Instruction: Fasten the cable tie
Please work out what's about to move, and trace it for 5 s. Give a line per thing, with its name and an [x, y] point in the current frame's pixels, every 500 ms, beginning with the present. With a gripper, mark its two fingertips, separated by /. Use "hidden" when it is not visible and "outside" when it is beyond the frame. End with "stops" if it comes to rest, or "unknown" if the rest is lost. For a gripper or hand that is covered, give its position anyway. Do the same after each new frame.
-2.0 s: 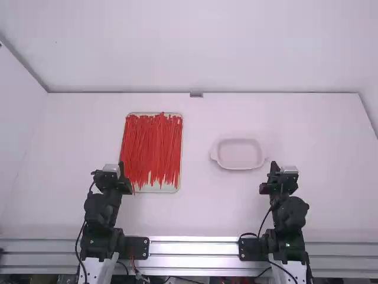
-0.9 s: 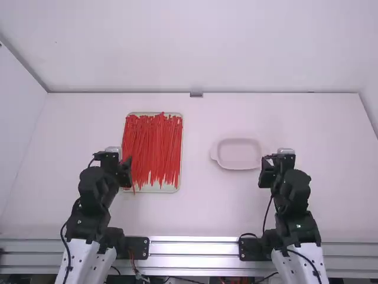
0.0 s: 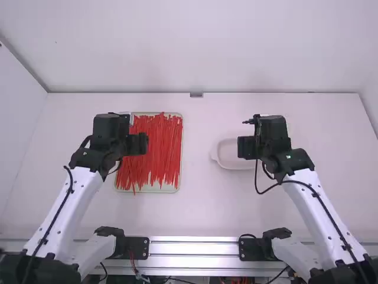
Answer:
robot's left gripper: [127, 139]/[148, 139] [128, 133]/[152, 132] [130, 120]/[155, 119] [139, 112]/[161, 111] [138, 113]/[158, 110] [143, 113]/[157, 111] [147, 117]/[155, 115] [149, 118]/[154, 117] stops
robot's right gripper: [240, 142]/[263, 140] [230, 140]/[256, 137] [226, 141]/[252, 138] [226, 141]/[252, 138] [230, 138]/[256, 136] stops

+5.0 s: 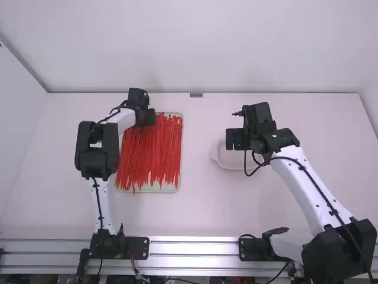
red cable tie: [142, 149] [142, 149] [142, 149] [142, 149] [142, 149] [142, 149] [142, 149] [143, 147] [145, 143] [144, 125] [142, 128]
robot's left gripper: [149, 119]/[153, 118] [148, 120]/[152, 119] [148, 120]/[152, 119] [149, 120]/[152, 120] [149, 121]/[152, 121] [149, 121]/[152, 121] [149, 122]/[152, 122] [151, 122]/[152, 122] [151, 118]/[152, 118] [149, 100]/[150, 100] [135, 72]/[136, 72]
robot's right gripper: [229, 137]/[255, 135] [229, 137]/[255, 135] [229, 137]/[255, 135] [229, 137]/[255, 135] [229, 137]/[255, 135] [229, 137]/[255, 135] [229, 137]/[255, 135] [229, 137]/[255, 135] [229, 137]/[255, 136] [228, 137]/[254, 135] [218, 130]/[243, 127]

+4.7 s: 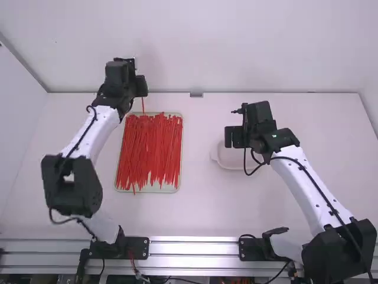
red cable tie: [144, 114] [141, 138] [144, 151] [156, 150] [165, 150] [166, 148] [186, 136] [203, 124] [209, 117] [199, 117] [188, 121]
robot's left gripper: [141, 79]/[142, 79] [129, 90]/[130, 90] [133, 117]/[134, 117] [149, 114]/[150, 114] [153, 114]/[154, 115] [153, 115]/[153, 115] [143, 111]/[161, 114] [157, 89]/[180, 102] [183, 85]/[196, 114] [178, 80]/[182, 112] [181, 91]/[182, 107]
robot's right gripper: [227, 134]/[252, 132] [206, 130]/[230, 124] [179, 141]/[197, 125] [163, 151]/[176, 130] [158, 154]/[167, 136] [163, 145]/[163, 145] [180, 130]/[180, 130] [203, 114]/[203, 114] [205, 111]/[205, 111] [193, 117]/[193, 117] [182, 118]/[182, 118]

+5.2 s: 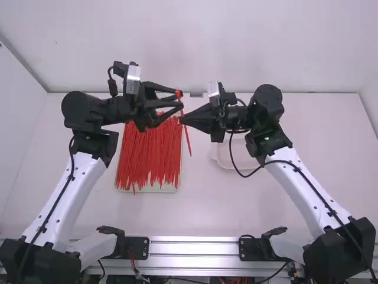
red cable tie: [185, 122] [184, 122] [184, 122] [184, 124] [180, 119] [175, 112] [175, 120] [174, 131] [173, 131] [175, 131] [177, 130]
robot's left gripper: [181, 94]/[182, 104] [185, 98]/[185, 104] [184, 99]/[184, 99] [183, 99]/[183, 99] [177, 90]/[177, 90] [174, 79]/[174, 79] [170, 85]/[170, 85] [173, 94]/[173, 94] [174, 95]/[174, 95] [174, 97]/[174, 97] [181, 100]/[181, 100]
robot's right gripper: [180, 118]/[180, 118] [180, 118]/[180, 118] [181, 118]/[181, 118] [181, 126]/[181, 114] [188, 135]/[190, 109] [204, 136]/[208, 108] [201, 136]/[203, 103] [195, 150]/[190, 119] [183, 160]/[178, 137] [180, 157]/[176, 144] [179, 155]/[177, 147]

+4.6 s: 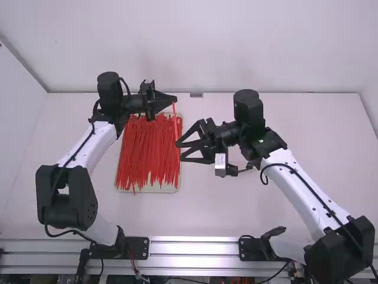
red cable tie: [176, 131] [177, 130] [179, 128] [180, 128] [180, 131] [180, 131] [179, 128] [179, 125] [179, 122] [178, 111] [179, 106]
robot's left gripper: [177, 98]/[177, 98] [181, 100]/[181, 100] [181, 99]/[181, 99] [181, 99]/[181, 99] [181, 100]/[181, 100] [181, 101]/[181, 101] [181, 100]/[181, 100] [181, 99]/[181, 99] [180, 98]/[180, 98] [180, 90]/[180, 90] [179, 83]/[179, 83]
robot's right gripper: [180, 157]/[177, 144] [179, 154]/[178, 148] [178, 151]/[178, 151] [178, 149]/[178, 149] [179, 153]/[176, 143] [178, 150]/[176, 141] [177, 146]/[175, 140] [176, 142]/[176, 142] [176, 139]/[176, 139] [173, 121]/[173, 121] [180, 118]/[180, 118]

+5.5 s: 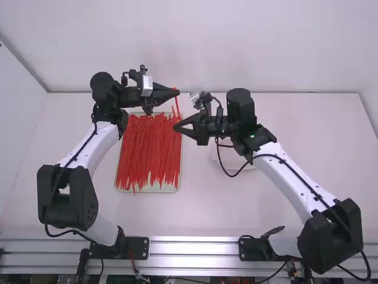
robot's left gripper: [178, 91]/[178, 91] [178, 92]/[178, 92] [177, 94]/[177, 94] [177, 94]/[177, 94] [178, 95]/[178, 95] [178, 96]/[178, 96] [179, 99]/[179, 99] [182, 100]/[182, 100] [183, 103]/[183, 103] [184, 104]/[184, 104] [185, 107]/[185, 107]
robot's right gripper: [174, 126]/[174, 126] [174, 121]/[174, 121] [174, 120]/[174, 120] [174, 119]/[174, 119] [174, 118]/[174, 118] [174, 118]/[174, 118] [174, 114]/[174, 114] [174, 109]/[174, 109] [176, 108]/[176, 108] [177, 107]/[177, 107] [180, 112]/[181, 108]

